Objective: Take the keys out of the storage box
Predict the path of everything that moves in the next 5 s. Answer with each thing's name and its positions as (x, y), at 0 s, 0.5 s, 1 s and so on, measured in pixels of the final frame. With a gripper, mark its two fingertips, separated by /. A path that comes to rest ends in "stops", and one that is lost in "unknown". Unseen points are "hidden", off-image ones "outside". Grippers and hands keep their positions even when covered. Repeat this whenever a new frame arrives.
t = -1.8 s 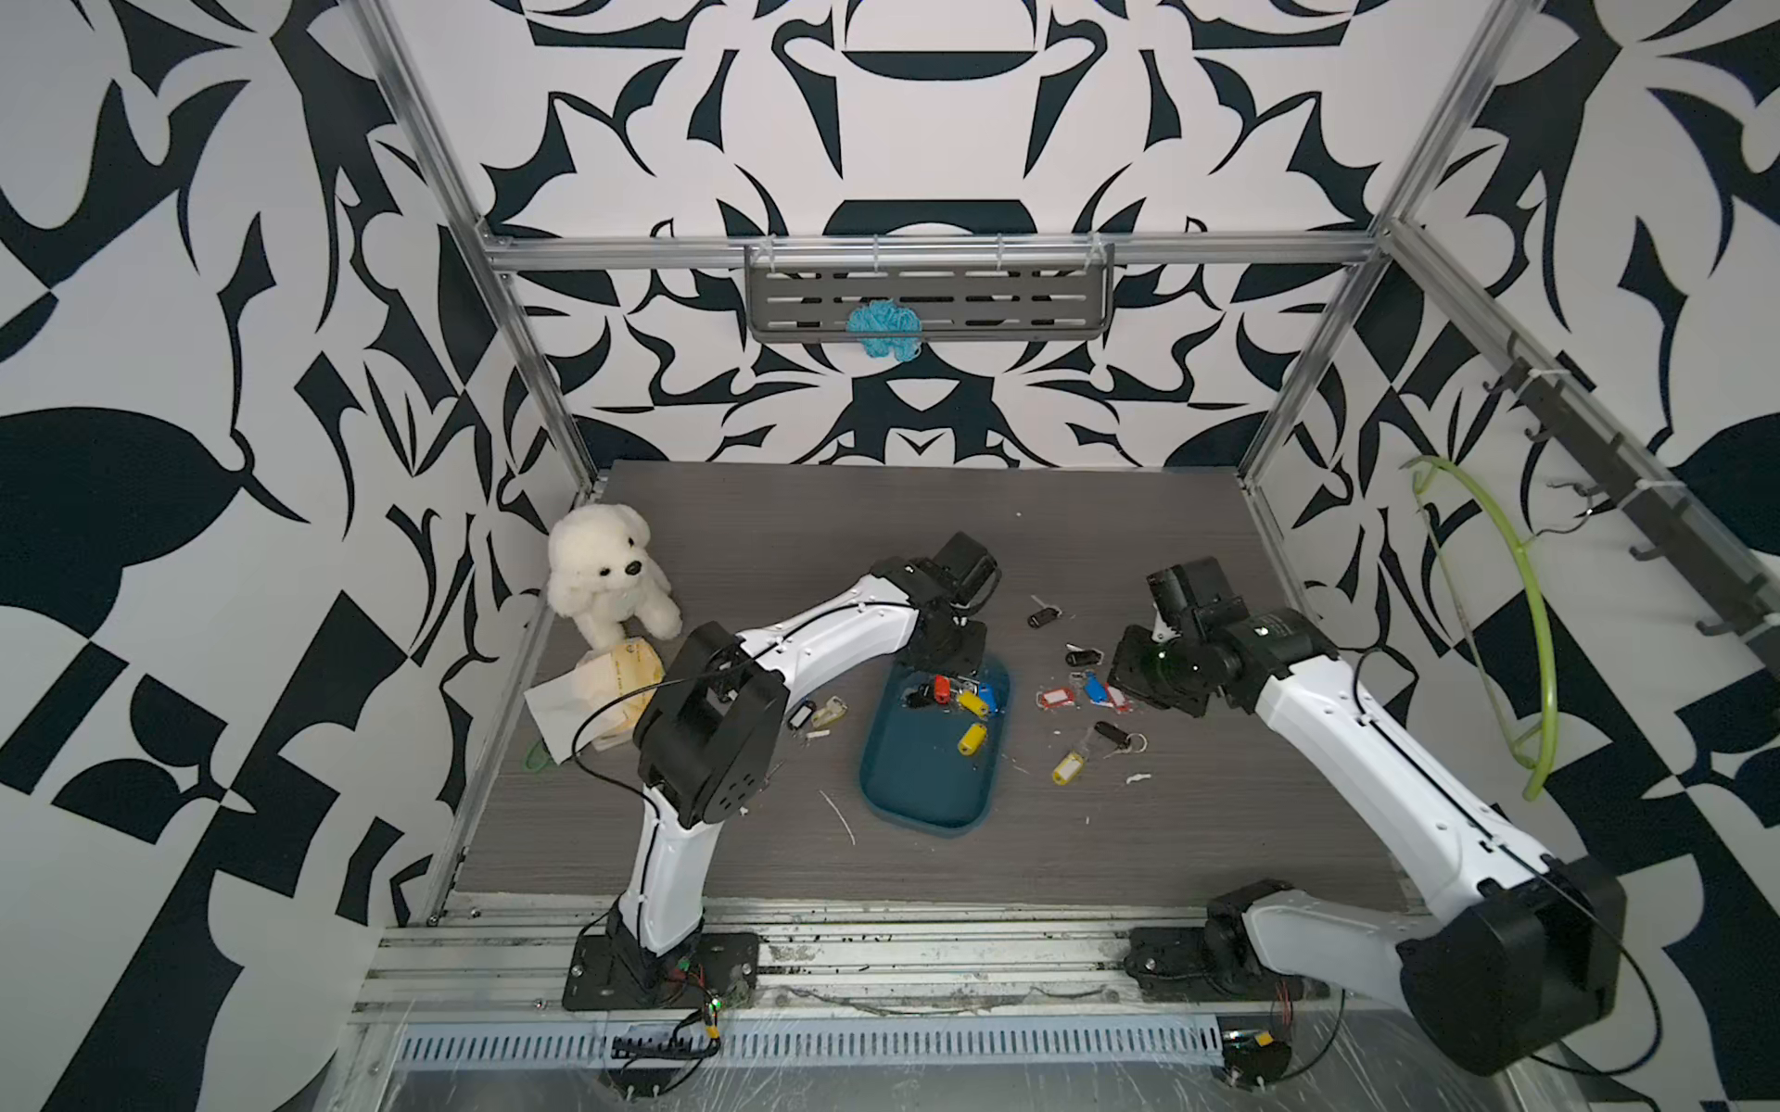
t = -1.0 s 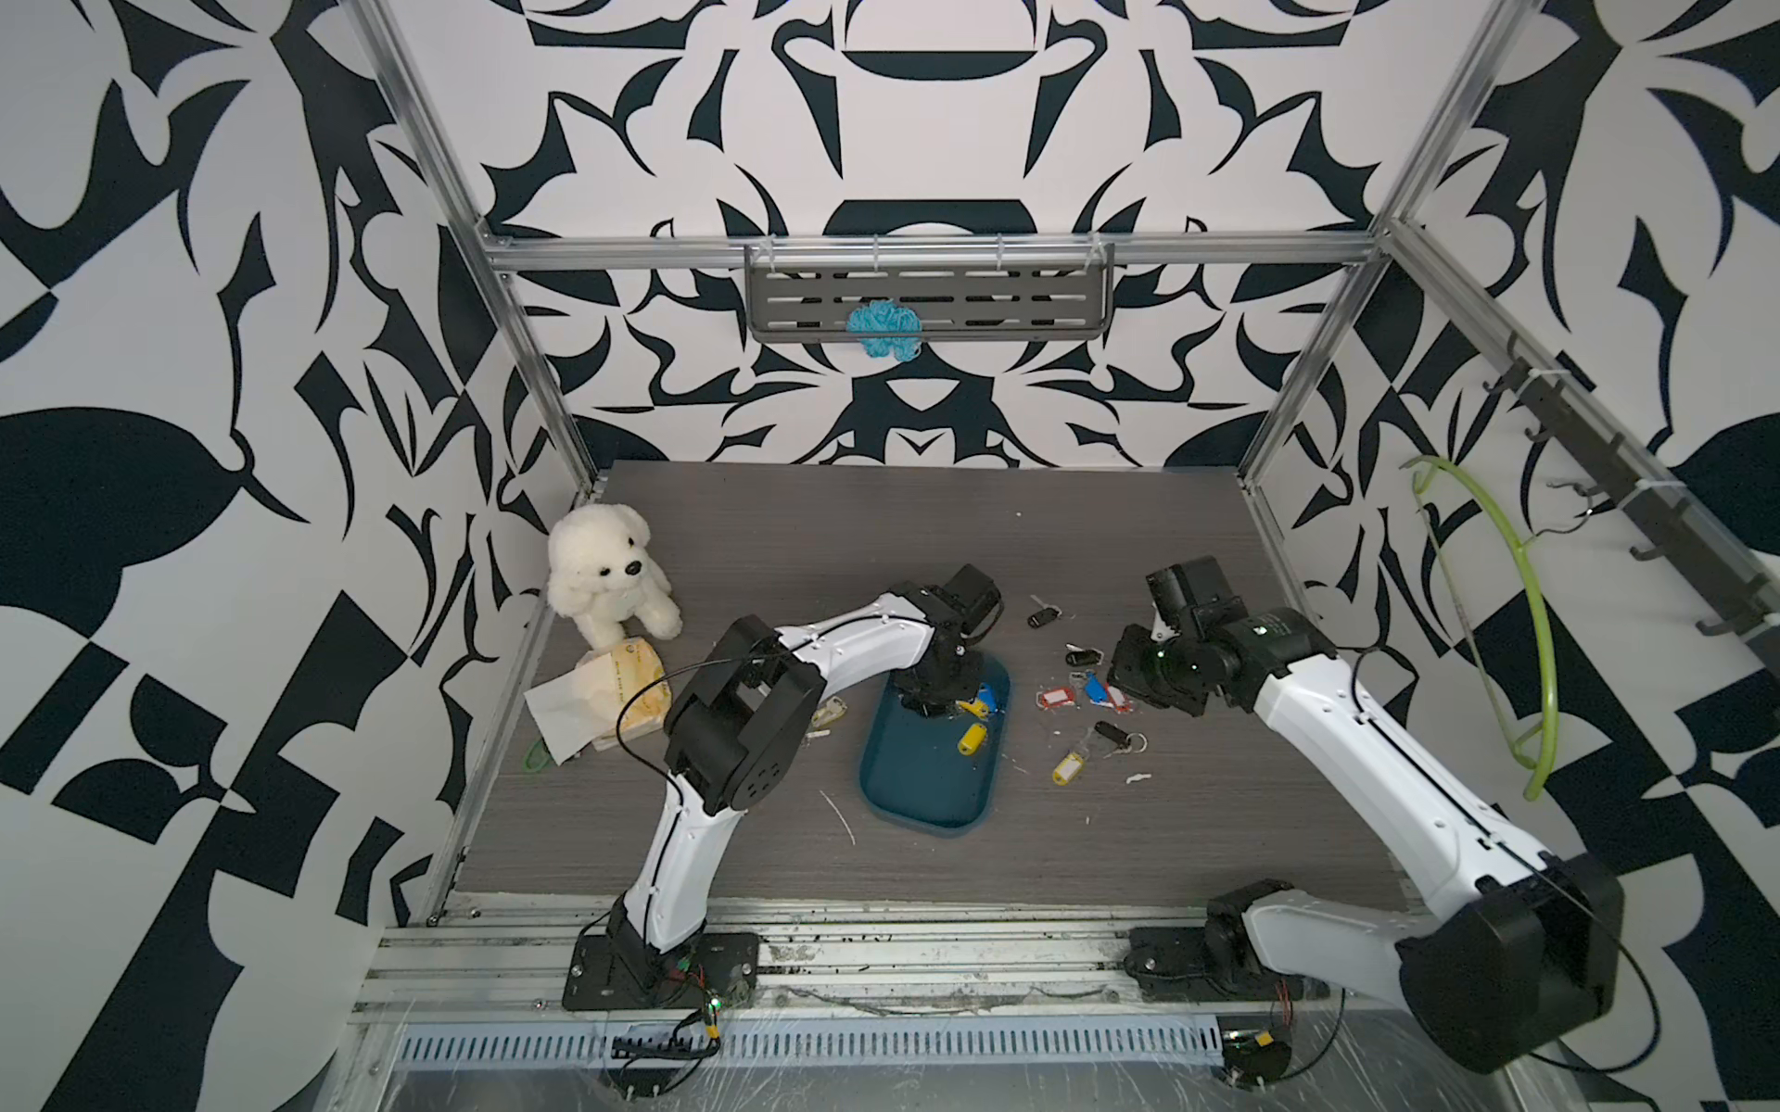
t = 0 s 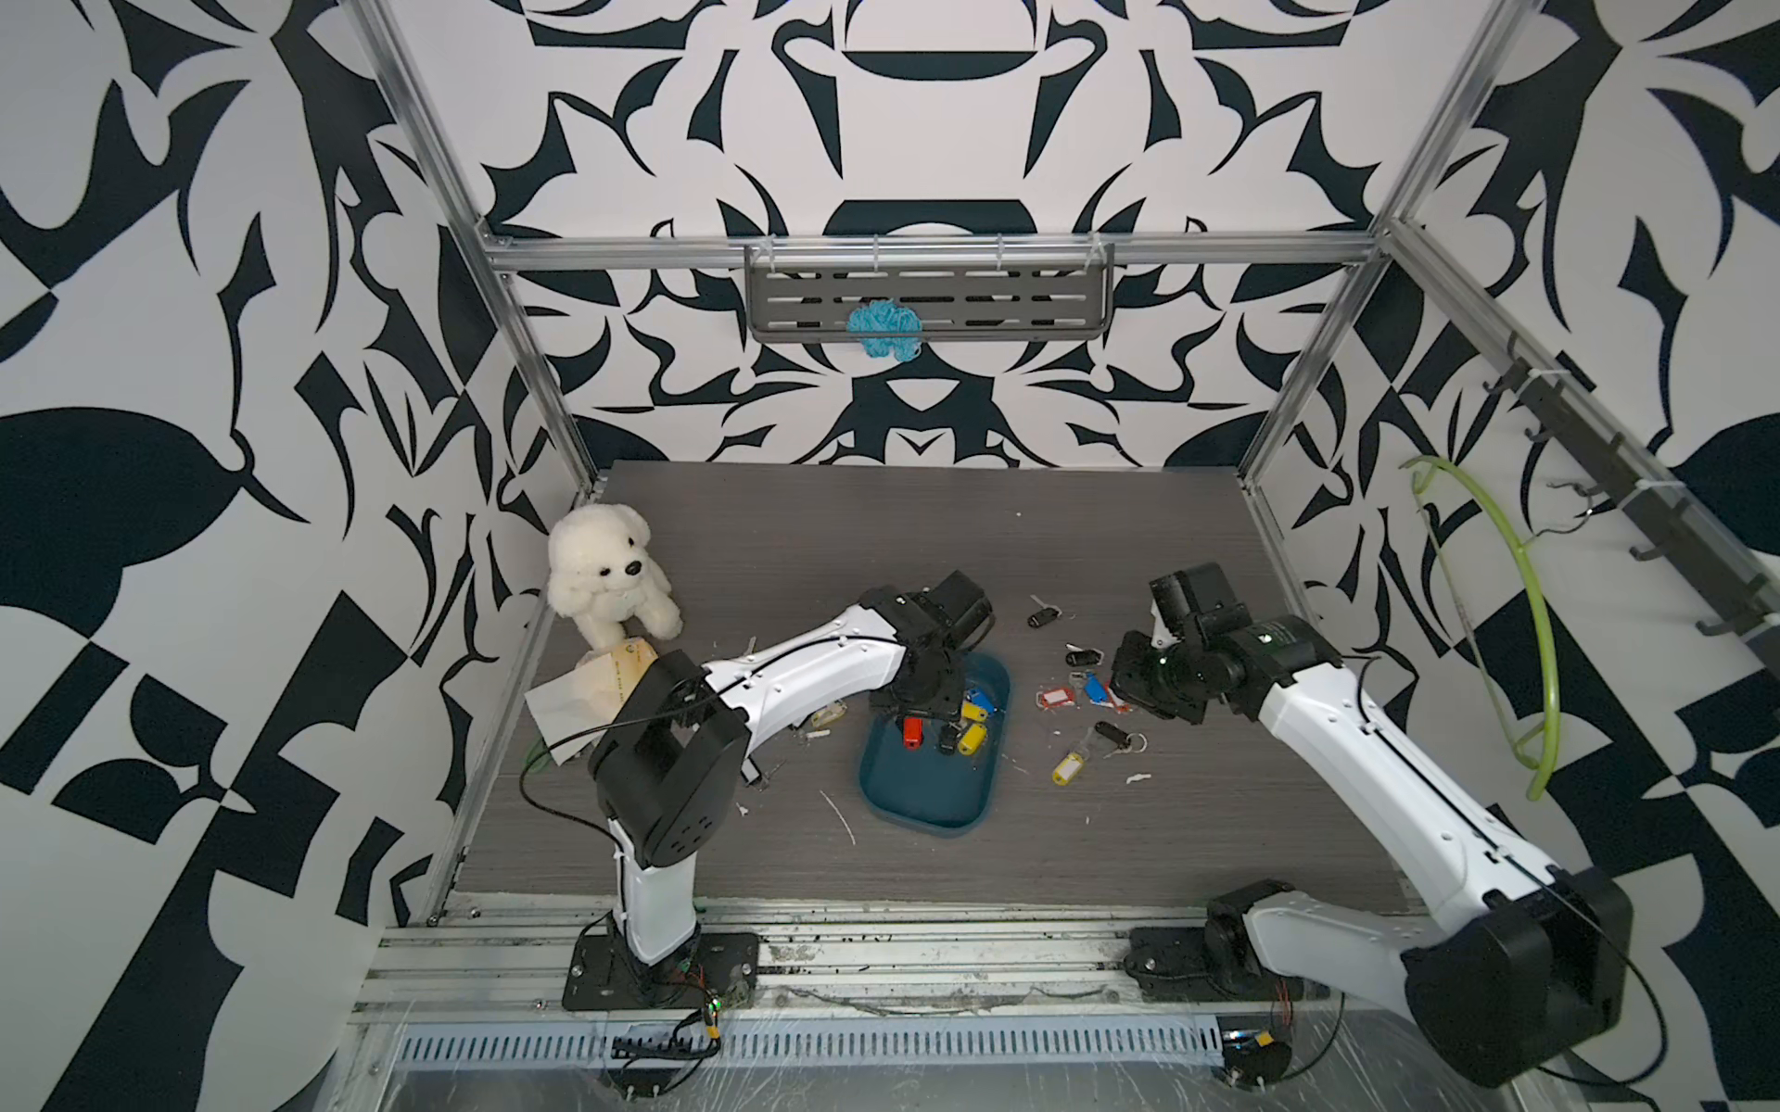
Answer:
key with red tag: (915, 726) (915, 726) (915, 726) (915, 726) (915, 726) (915, 726) (915, 726) (917, 710) (897, 671) (854, 642) (816, 645)
robot's left gripper: (901, 703)/(947, 709) (923, 705)/(955, 708) (914, 704)/(951, 709) (907, 699)/(949, 704) (901, 691)/(939, 694) (909, 699)/(940, 702) (923, 703)/(928, 704) (923, 690)/(925, 690) (906, 634)/(909, 635) (825, 610)/(828, 610) (813, 630)/(816, 630)

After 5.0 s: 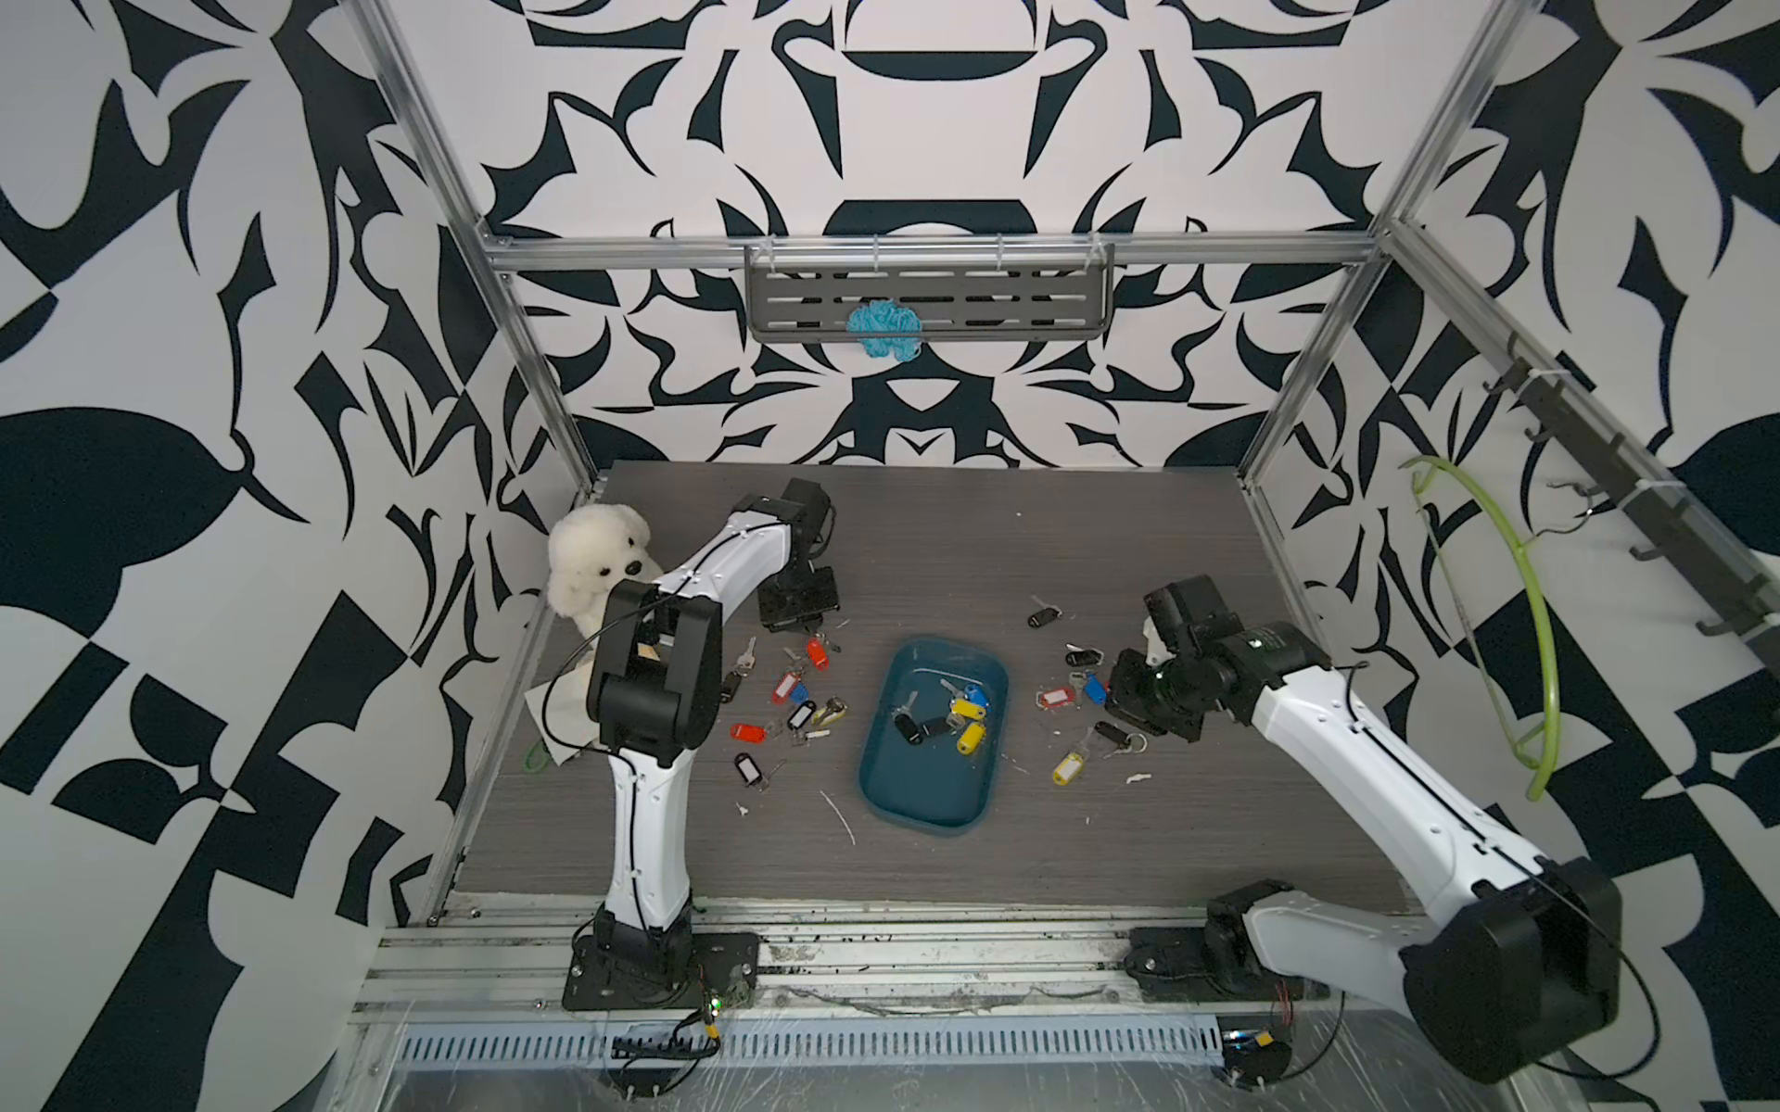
robot's left gripper: (813, 630)/(815, 629) (783, 633)/(842, 619) (874, 659)/(875, 659) (919, 693)/(958, 685) (911, 719)/(940, 706) (895, 715)/(919, 702) (894, 711)/(917, 699) (898, 711)/(914, 703) (913, 699)/(914, 698) (951, 676)/(952, 676) (881, 633)/(881, 633)
robot's right gripper: (1108, 705)/(1111, 706) (1097, 705)/(1115, 714) (1083, 704)/(1099, 712) (1078, 715)/(1096, 724) (1075, 729)/(1090, 736) (1076, 739)/(1088, 744) (1077, 741)/(1087, 745) (1080, 744)/(1090, 748) (1083, 747)/(1092, 750) stops

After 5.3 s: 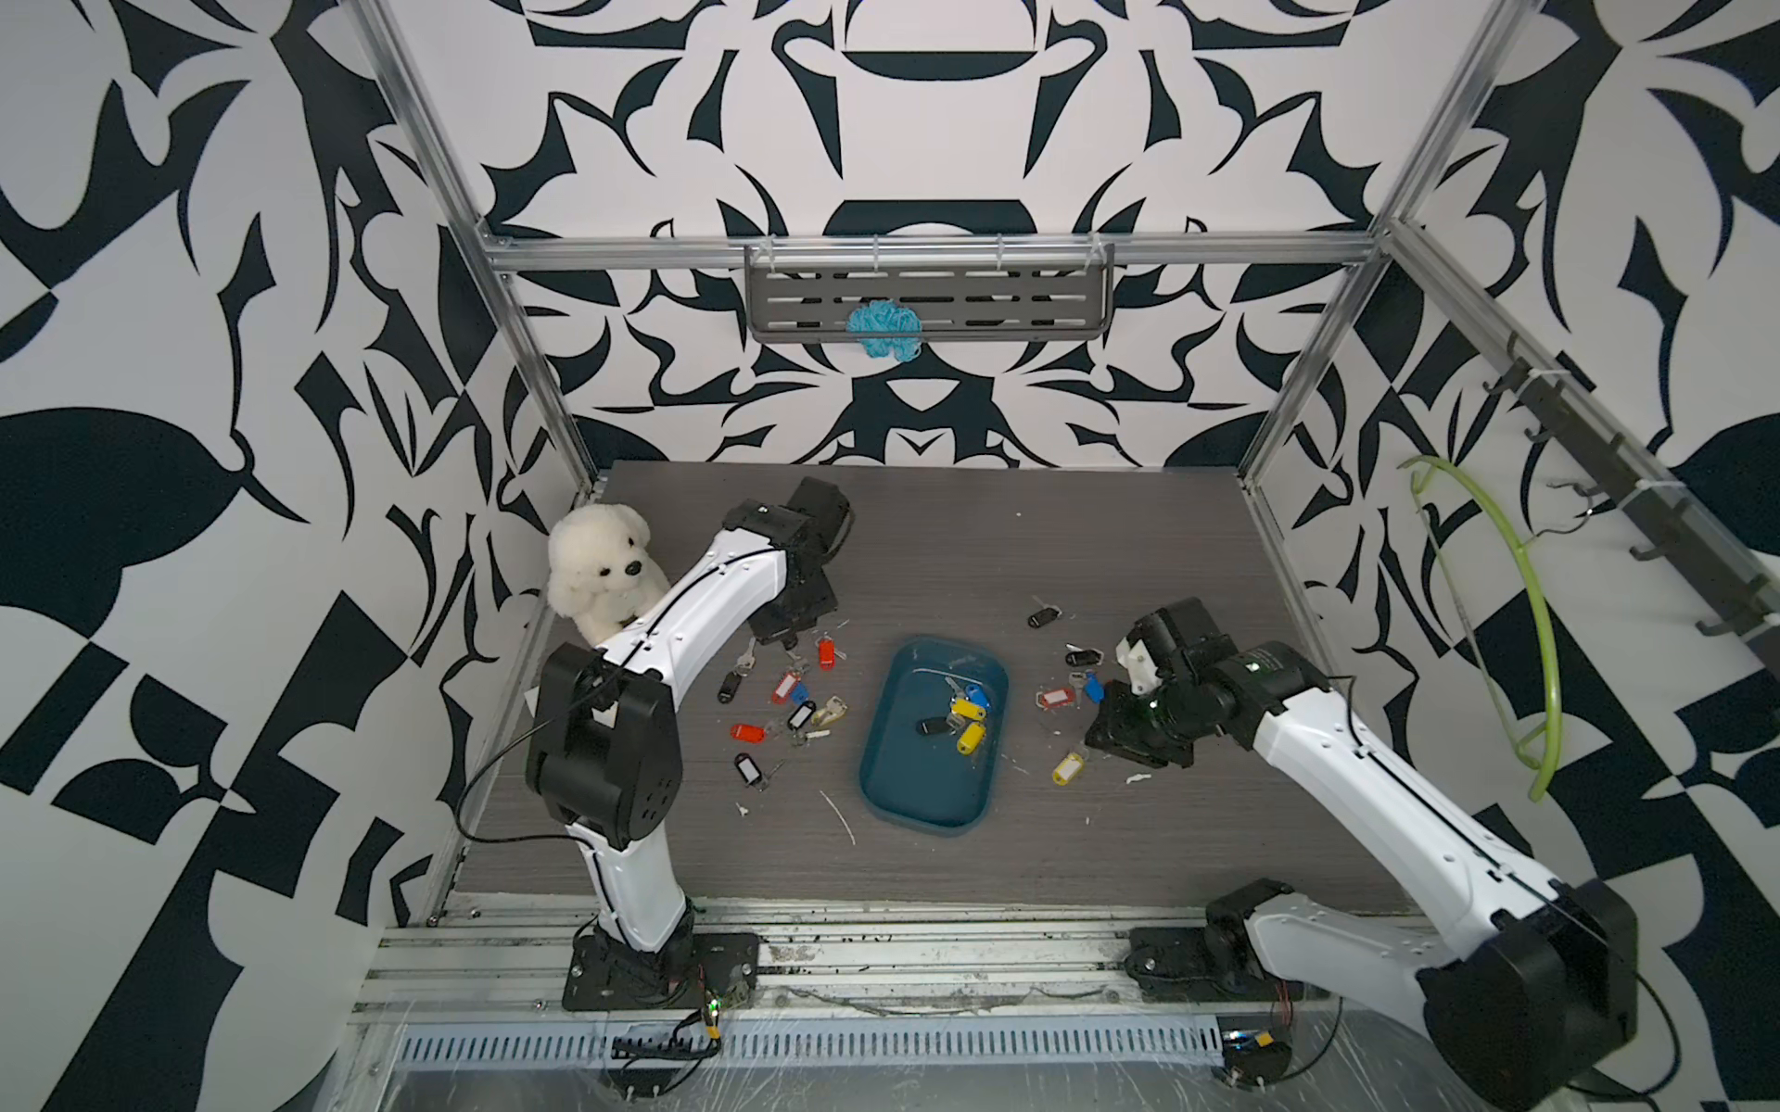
key with yellow tag: (962, 706) (962, 706) (962, 706) (962, 706) (962, 706) (962, 706) (962, 706) (964, 707) (972, 704) (972, 678) (1031, 652)
robot's left gripper: (791, 626)/(792, 625) (777, 633)/(778, 632) (744, 621)/(796, 602) (720, 610)/(777, 585) (724, 640)/(781, 616) (726, 646)/(784, 623) (728, 649)/(785, 626) (729, 651)/(786, 629) (730, 652)/(786, 629) (731, 652)/(787, 629) (730, 668)/(785, 644)
robot's right gripper: (1082, 737)/(1097, 742) (1031, 717)/(1050, 722) (989, 706)/(1013, 709) (955, 709)/(973, 713) (936, 690)/(965, 695) (936, 684)/(964, 688) (938, 687)/(962, 689) (947, 691)/(961, 692) (961, 687)/(961, 687) (961, 653)/(962, 653) (1025, 618)/(1025, 618)

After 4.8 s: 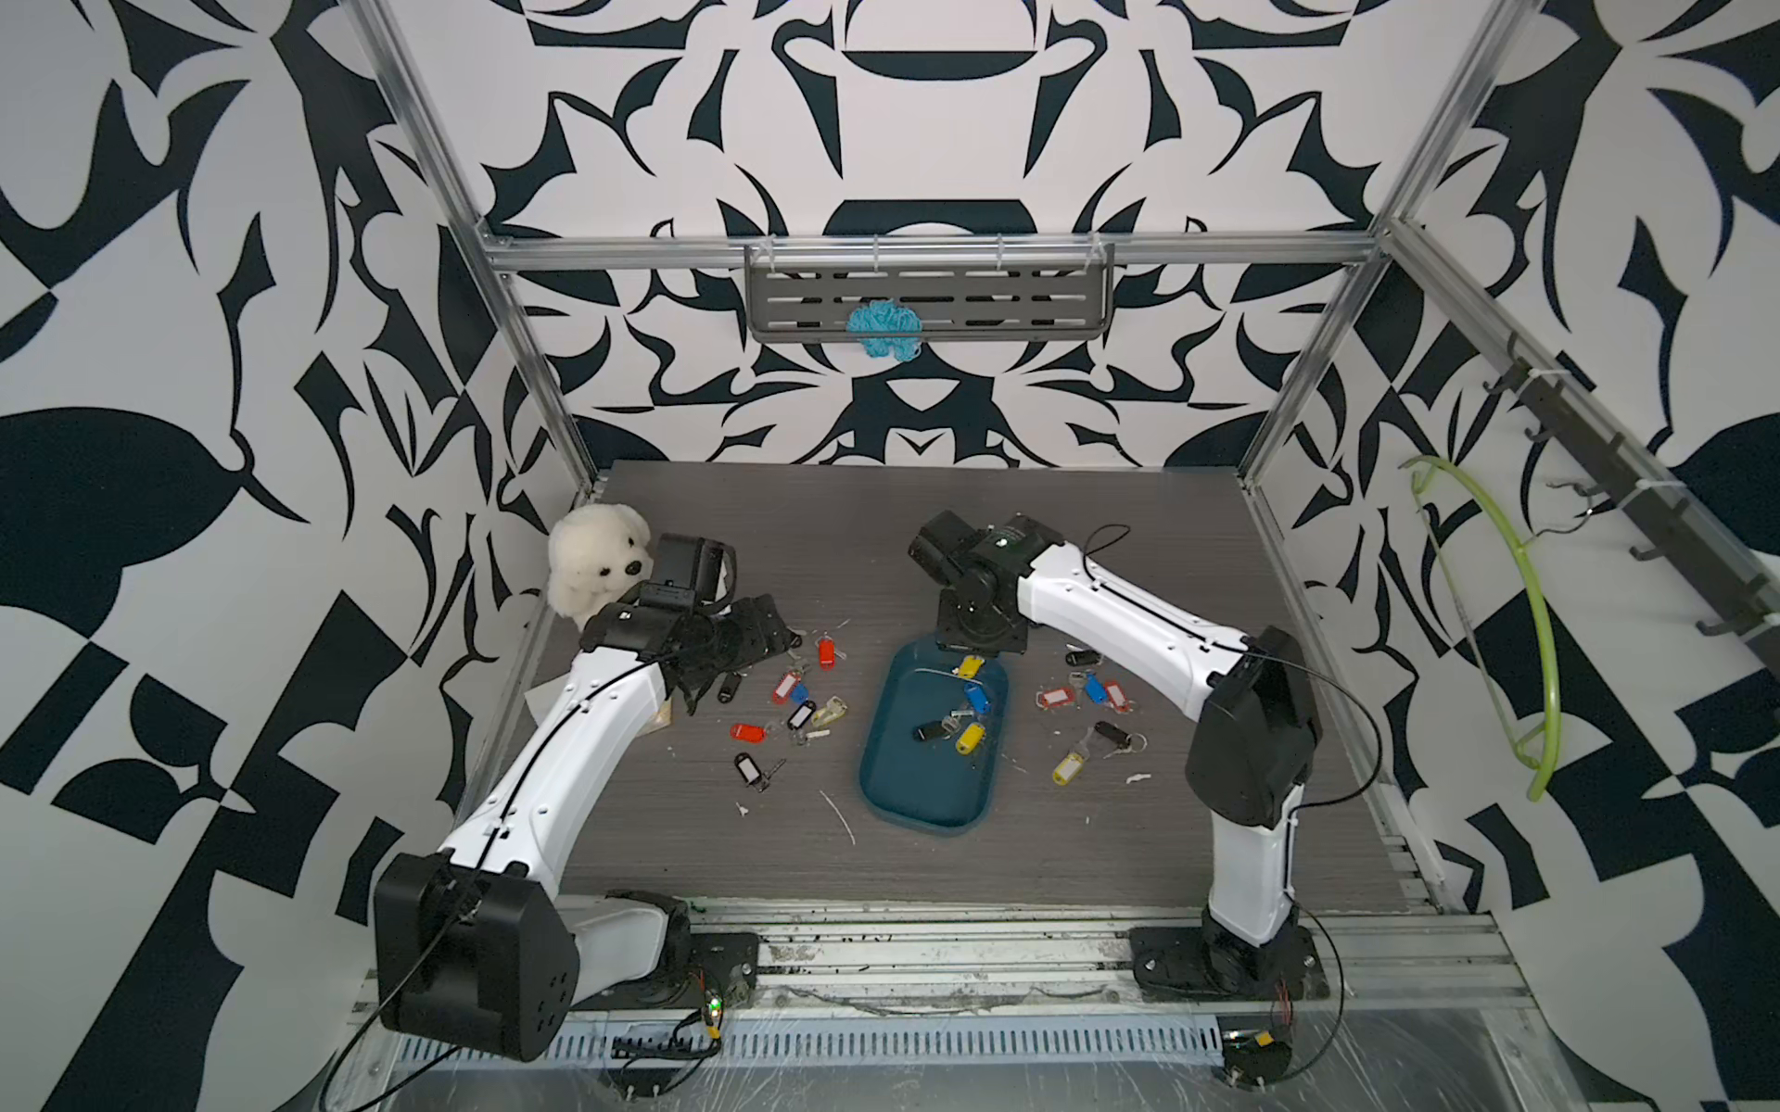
key with yellow tag: (971, 662) (1100, 642) (1144, 650) (1157, 667) hidden hidden hidden hidden hidden hidden hidden
robot's left gripper: (729, 655)/(785, 631) (739, 677)/(793, 654) (781, 693)/(836, 673) (813, 678)/(870, 663) (849, 688)/(906, 683) (838, 675)/(899, 668) (778, 668)/(840, 650) (777, 682)/(839, 666) (771, 689)/(834, 676) stops
robot's right gripper: (972, 638)/(972, 638) (1105, 613)/(1106, 613) (1166, 626)/(1169, 628) (1157, 625)/(1182, 641) (1136, 652)/(1154, 662) (989, 693)/(1017, 700) (901, 711)/(937, 722) (890, 719)/(936, 743) (893, 713)/(933, 741) (906, 718)/(937, 741) (922, 727)/(937, 737)

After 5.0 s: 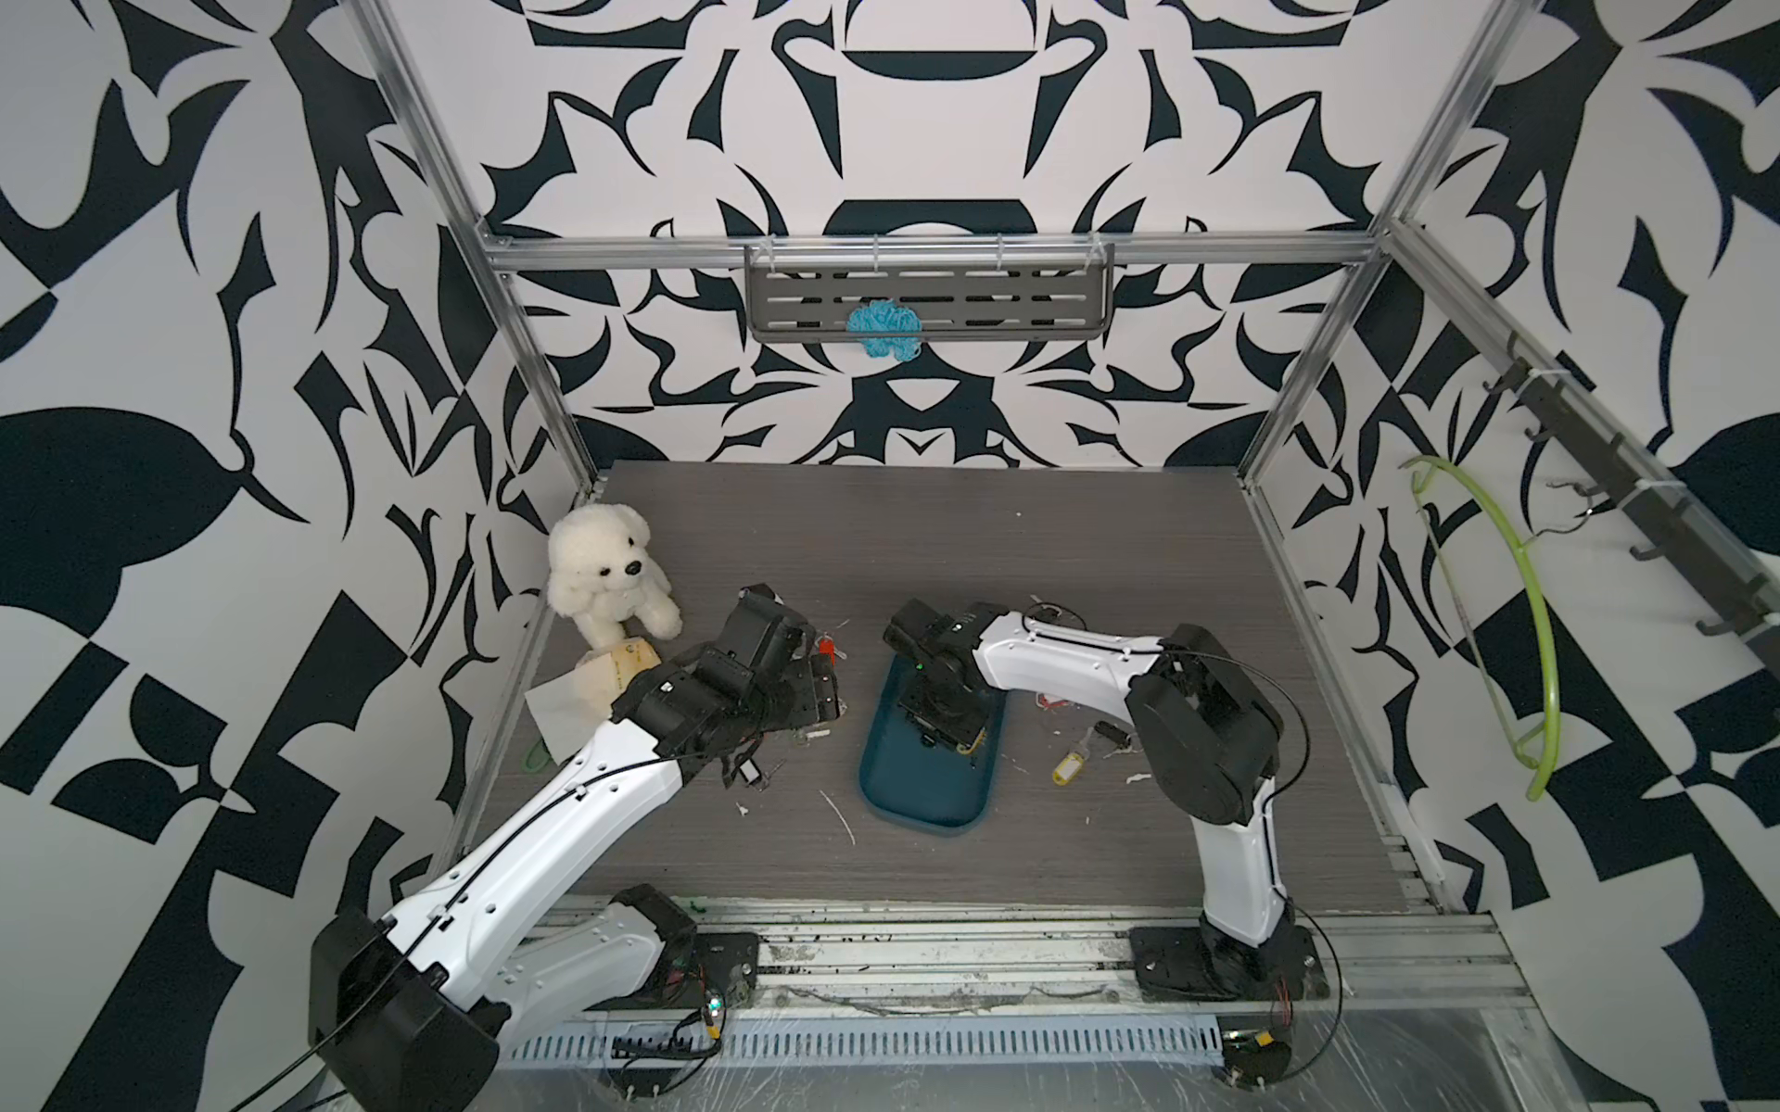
key with black tag: (937, 731) (946, 717) (1013, 674) (1105, 633) (1122, 628) (1112, 637) stops
robot's left gripper: (771, 696)/(835, 684) (772, 696)/(835, 684) (772, 696)/(835, 684) (776, 699)/(838, 686) (784, 689)/(845, 675) (784, 688)/(848, 675) (823, 684)/(883, 678) (914, 697)/(955, 693) (956, 726)/(995, 722) stops
robot's right gripper: (922, 727)/(937, 737) (940, 714)/(954, 722) (947, 657)/(961, 664) (1093, 616)/(1107, 625) (1114, 620)/(1128, 627) (1109, 586)/(1149, 606) (1124, 687)/(1151, 700) stops

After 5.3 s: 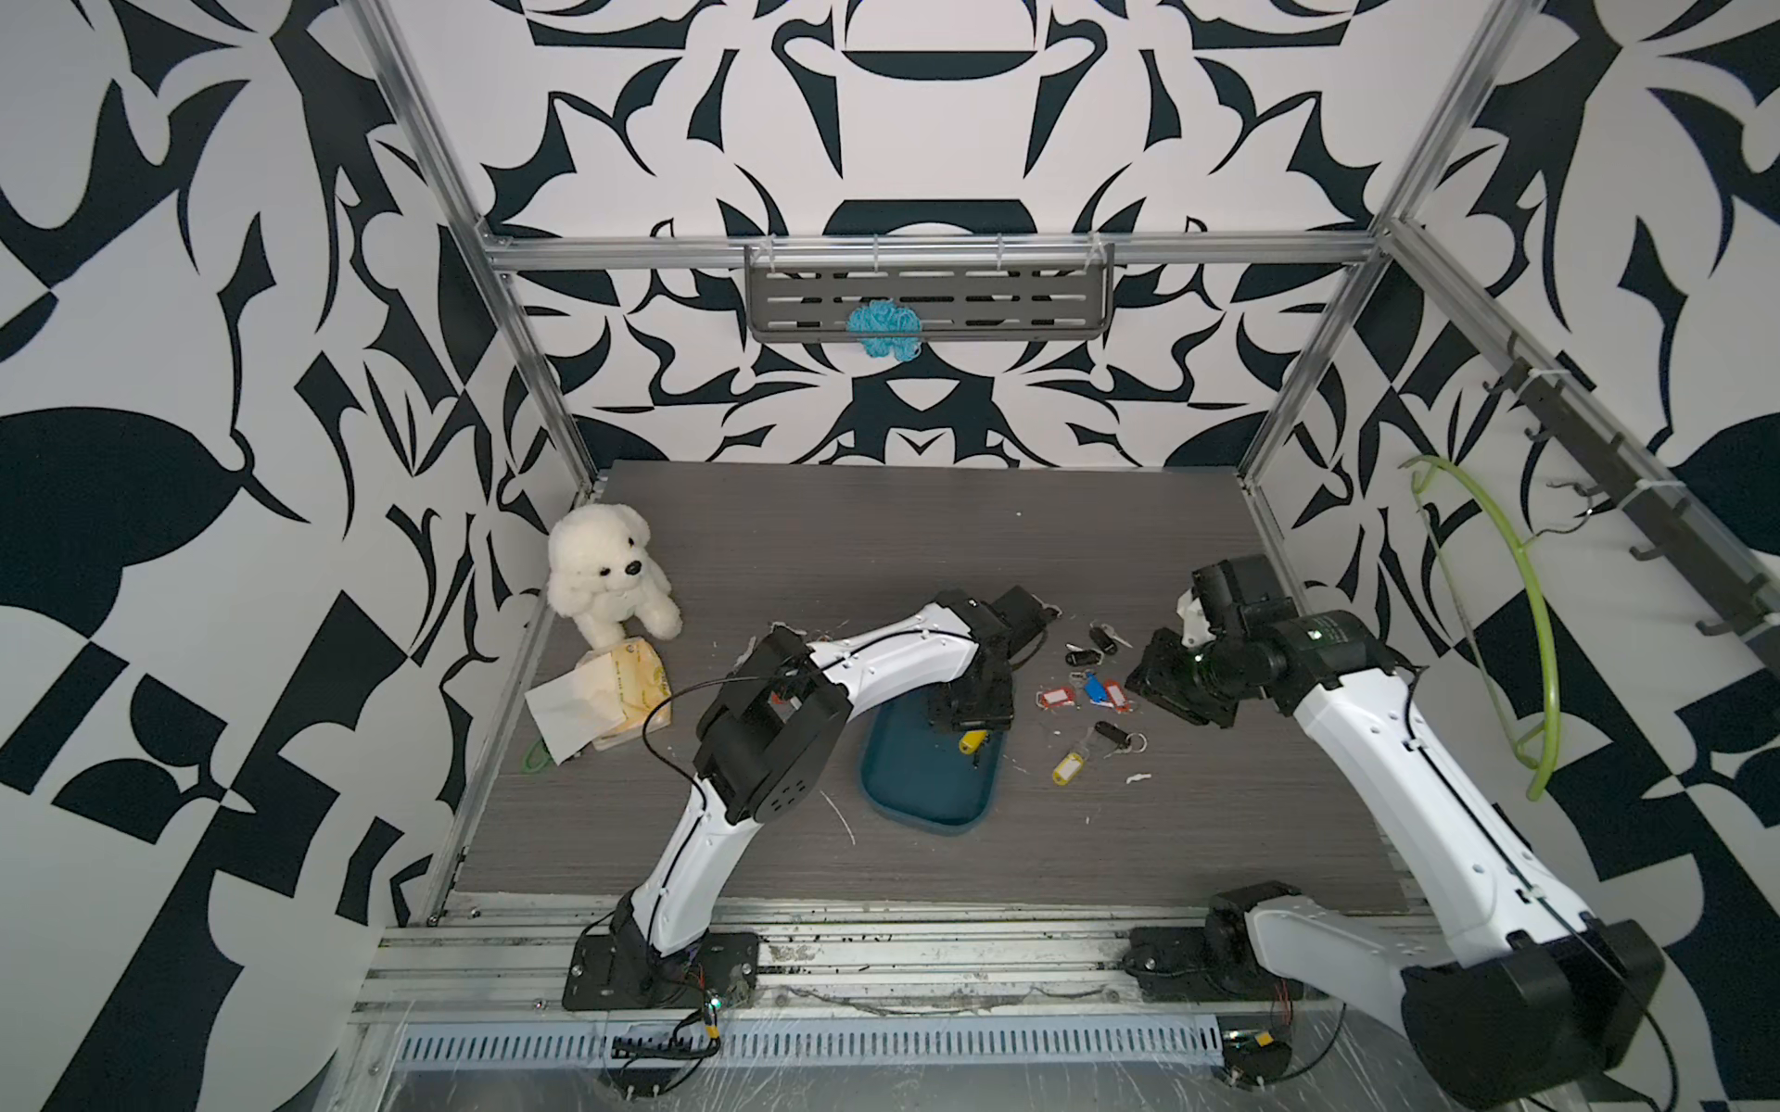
robot's left gripper: (954, 732)/(991, 729) (960, 730)/(989, 728) (967, 726)/(988, 725) (966, 722)/(987, 721) (964, 721)/(991, 720) (963, 715)/(997, 713) (979, 709)/(1006, 707) (983, 720)/(1005, 719) (988, 729)/(1001, 729) (994, 730)/(995, 730) (991, 713)/(992, 713)

